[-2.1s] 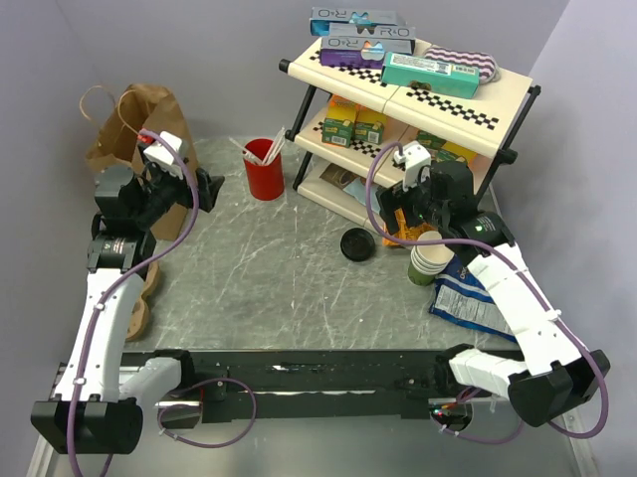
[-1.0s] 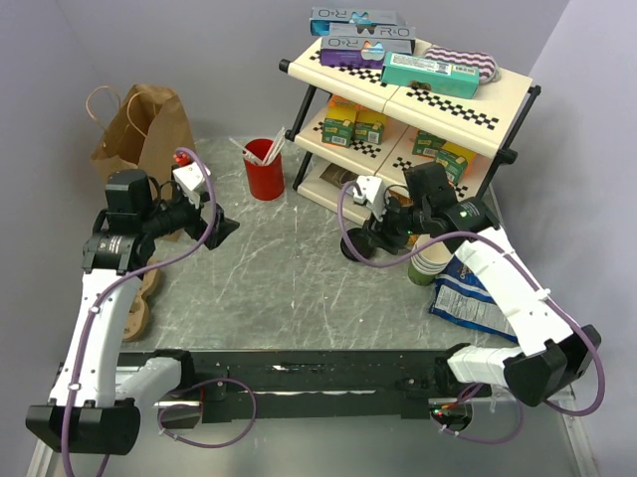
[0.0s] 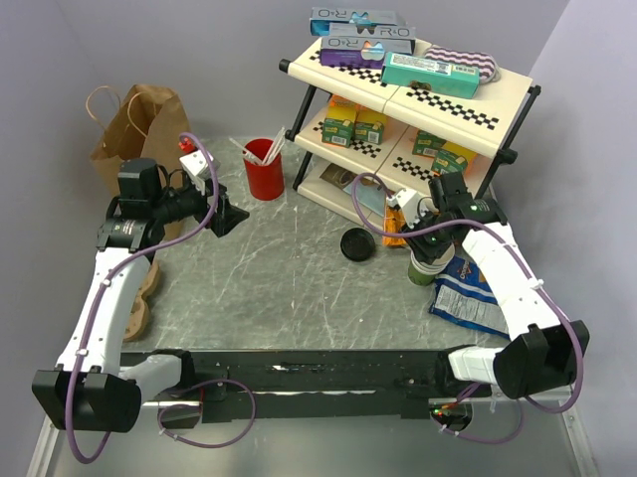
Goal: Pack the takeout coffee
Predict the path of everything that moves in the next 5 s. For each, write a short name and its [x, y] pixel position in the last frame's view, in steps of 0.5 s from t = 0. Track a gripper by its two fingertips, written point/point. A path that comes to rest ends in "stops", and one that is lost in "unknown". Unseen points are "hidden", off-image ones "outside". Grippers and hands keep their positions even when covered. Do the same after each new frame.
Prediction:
robot's left gripper: [226, 189]/[249, 213] [227, 189]/[249, 213] [231, 188]/[252, 212] [236, 186]/[256, 210] [239, 187]/[259, 211] [241, 189]/[260, 213] [243, 190]/[262, 214] [243, 190]/[262, 214] [244, 190]/[263, 215] [248, 194]/[266, 217] [250, 194]/[268, 217]
robot's right gripper: [418, 259]/[424, 252] [421, 258]/[423, 255] [428, 256]/[428, 256] [437, 258]/[437, 258] [435, 259]/[435, 259] [432, 263]/[432, 263] [434, 261]/[434, 261] [438, 248]/[438, 248] [435, 253]/[435, 253] [432, 261]/[432, 261] [435, 261]/[435, 261]

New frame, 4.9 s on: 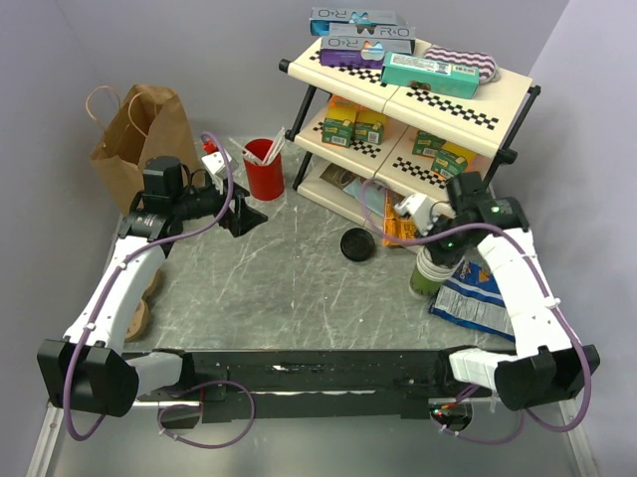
green paper cup: [434, 261] [432, 261] [433, 255] [426, 212] [365, 240] [321, 260] [302, 272] stops
robot's left gripper: [249, 193]/[268, 217] [251, 194]/[269, 218] [253, 194]/[270, 218] [256, 196]/[273, 220] [252, 202]/[271, 223] [219, 203]/[245, 210] [222, 196]/[247, 202] [221, 189]/[246, 196] [223, 190]/[248, 197] [228, 197]/[251, 205] [230, 197]/[252, 204]
robot's right gripper: [436, 261]/[436, 261] [433, 262]/[433, 262] [431, 254]/[431, 254] [428, 217]/[428, 217] [372, 246]/[372, 246] [319, 265]/[319, 265] [304, 273]/[304, 273] [305, 278]/[304, 273] [317, 260]/[315, 248] [351, 251]/[353, 244] [345, 255]/[347, 251]

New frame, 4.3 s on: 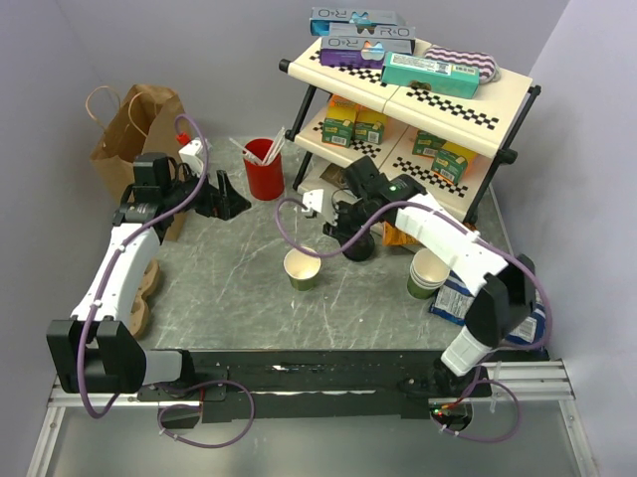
robot's right gripper: [342, 244]/[343, 236] [349, 258]/[351, 252] [341, 252]/[342, 248] [339, 252]/[341, 249] [341, 250]/[343, 247] [342, 249]/[345, 246] [343, 243]/[345, 240] [344, 246]/[347, 242] [347, 244]/[350, 240] [348, 244]/[352, 240] [351, 241]/[356, 235]

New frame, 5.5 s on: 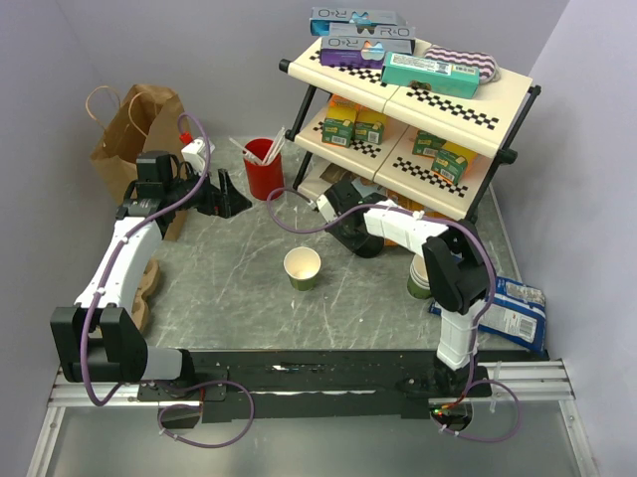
black cup lid: [366, 241] [366, 241] [364, 238] [358, 238] [343, 239] [325, 244] [324, 250] [324, 252] [324, 252] [322, 242] [313, 236]
robot's left gripper: [229, 197]/[251, 203] [229, 198]/[251, 205] [228, 198]/[251, 205] [229, 202]/[251, 212] [265, 212]/[275, 253] [313, 227]/[306, 268] [321, 236]/[314, 266] [323, 245]/[317, 265] [320, 253]/[317, 264] [317, 258]/[316, 264] [299, 240]/[300, 250]
robot's right gripper: [353, 248]/[358, 242] [353, 248]/[356, 246] [354, 247]/[354, 247] [355, 243]/[355, 243] [340, 248]/[340, 248] [330, 250]/[330, 250] [327, 258]/[327, 258] [326, 259]/[326, 259] [325, 261]/[325, 261] [326, 244]/[327, 242] [337, 227]/[338, 224]

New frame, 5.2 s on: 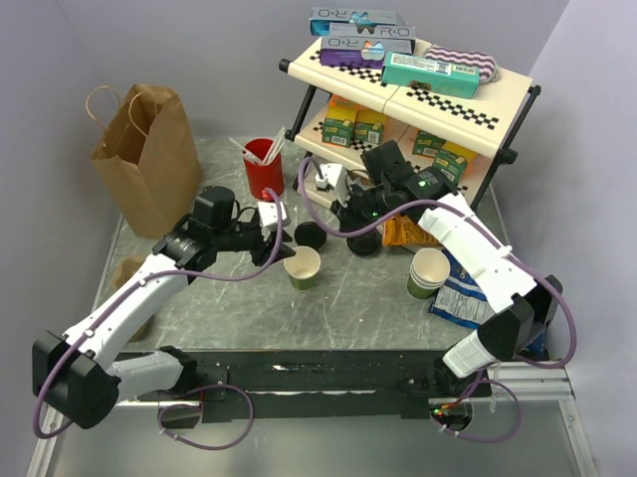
green paper cup: [303, 268] [302, 268] [302, 267] [302, 268] [303, 268] [302, 269] [298, 271] [279, 276] [269, 278] stops
robot's left gripper: [292, 240]/[295, 253] [287, 244]/[298, 257] [292, 248]/[301, 256] [289, 249]/[294, 253] [294, 238]/[302, 245] [291, 247]/[297, 253] [291, 255]/[291, 255] [270, 258]/[270, 258] [258, 258]/[263, 262] [248, 258]/[264, 270] [248, 263]/[264, 273]
robot's right gripper: [341, 232]/[342, 229] [341, 230]/[343, 226] [342, 225]/[344, 220] [341, 227]/[343, 222] [341, 229]/[344, 225] [341, 229]/[343, 225] [335, 232]/[337, 228] [313, 243]/[324, 219] [316, 252]/[320, 226] [311, 256]/[313, 229] [311, 258]/[313, 232]

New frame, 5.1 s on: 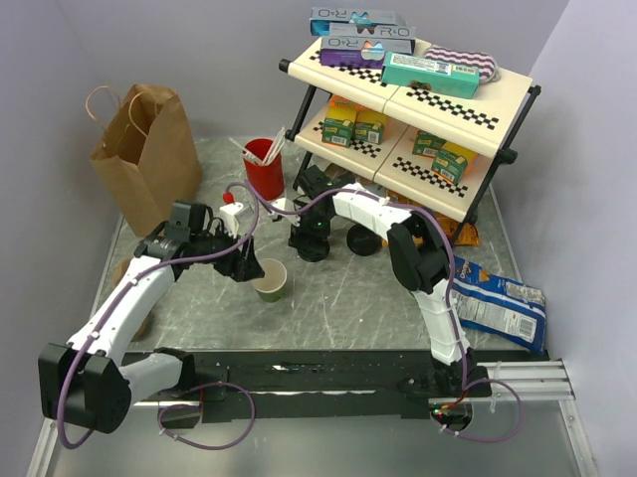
black cup lid: [313, 247] [313, 247] [314, 246] [318, 245] [309, 234] [291, 244] [274, 270] [269, 275] stops
robot's left gripper: [248, 263]/[264, 274] [246, 264]/[263, 274] [247, 261]/[263, 271] [247, 255]/[263, 265] [230, 211]/[249, 228] [177, 218]/[199, 216] [185, 232]/[207, 229] [188, 239]/[209, 234] [188, 240]/[208, 234] stops
robot's right gripper: [312, 258]/[313, 231] [311, 257]/[312, 231] [313, 256]/[315, 232] [316, 256]/[317, 233] [312, 241]/[316, 216] [278, 268]/[274, 238] [272, 284]/[266, 255] stops

